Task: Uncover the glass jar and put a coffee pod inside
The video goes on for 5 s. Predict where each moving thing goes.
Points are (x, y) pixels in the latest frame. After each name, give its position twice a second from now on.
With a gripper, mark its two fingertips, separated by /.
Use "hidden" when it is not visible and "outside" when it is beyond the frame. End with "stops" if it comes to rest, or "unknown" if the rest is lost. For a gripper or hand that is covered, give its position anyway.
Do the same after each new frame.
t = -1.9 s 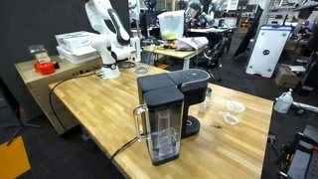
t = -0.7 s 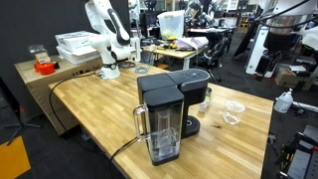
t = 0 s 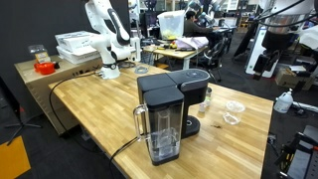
gripper: (266, 70)/(256, 79) (254, 75)/(244, 82) (252, 83)/(242, 90) (252, 82)/(241, 89) (251, 91)/(240, 97) (246, 99)/(235, 104) (246, 99)/(235, 104) (246, 99)/(235, 104) (240, 99)/(230, 104) (241, 102)/(230, 108) (241, 101)/(230, 107)

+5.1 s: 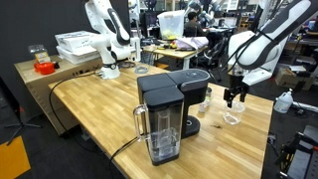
clear glass lid: (236, 106) (235, 106) (235, 106) (235, 106) (236, 105) (240, 98) (246, 91) (256, 88) (258, 89) (260, 90) (260, 91)
gripper: (241, 101)/(230, 107) (239, 103)/(232, 107) (237, 103)/(233, 104) (237, 103)/(233, 104) (238, 102)/(234, 103) (240, 97)/(236, 99) (250, 87)/(246, 89) (259, 85)/(254, 86) (264, 87)/(258, 87) stops

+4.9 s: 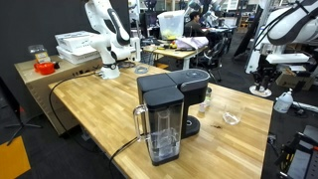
clear glass lid: (260, 91) (256, 92) (250, 97) (248, 97) (247, 98) (244, 100) (242, 102) stops
gripper: (264, 89)/(258, 89) (260, 90)/(254, 90) (252, 96)/(247, 96) (252, 96)/(246, 96) (250, 94)/(245, 94) (248, 98)/(242, 98) (245, 101)/(240, 101) (245, 102)/(240, 102) (250, 100)/(237, 100) (259, 96)/(244, 98) (263, 92)/(247, 94)

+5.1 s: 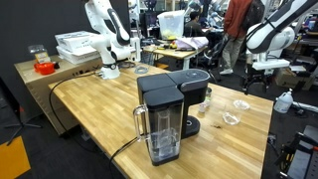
gripper: (263, 92)/(247, 94) (261, 91)/(245, 93) (245, 87)/(231, 90) (242, 88)/(229, 91) (242, 88)/(229, 91) (233, 87)/(220, 91) (221, 91)/(209, 95) (214, 93)/(203, 97) (214, 94)/(203, 98) (212, 99)/(201, 104) (212, 101)/(201, 106)

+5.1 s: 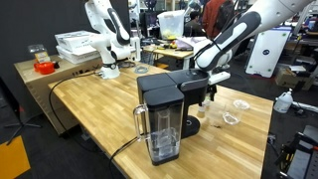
white coffee pod: (202, 107) (202, 107) (202, 107) (202, 107) (202, 107) (202, 107) (203, 107) (203, 105) (208, 97) (217, 96) (225, 98)
gripper: (212, 101)/(201, 106) (210, 99)/(200, 103) (210, 97)/(199, 100) (210, 99)/(198, 102) (208, 102)/(197, 106) (207, 105)/(198, 107) (207, 106)/(201, 108) (208, 104)/(201, 106) (211, 98)/(204, 99) (222, 97)/(215, 99) (229, 97)/(222, 98)

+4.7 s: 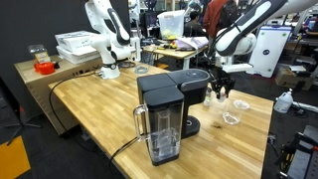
clear glass jar: (233, 114) (236, 115) (240, 117) (240, 117) (240, 117) (240, 117) (240, 117) (240, 117) (240, 117) (240, 117) (238, 114)
white coffee pod: (222, 97) (228, 99) (231, 101) (231, 97) (235, 96) (242, 102) (247, 107) (246, 110) (241, 111) (237, 116) (235, 116)
gripper: (226, 97)/(219, 98) (232, 99)/(225, 101) (236, 100)/(229, 102) (234, 95)/(226, 96) (240, 96)/(232, 97) (247, 100)/(238, 101) (253, 106)/(245, 107) (250, 109)/(242, 110) (247, 110)/(238, 111) (248, 108)/(236, 110) (247, 107)/(235, 108)

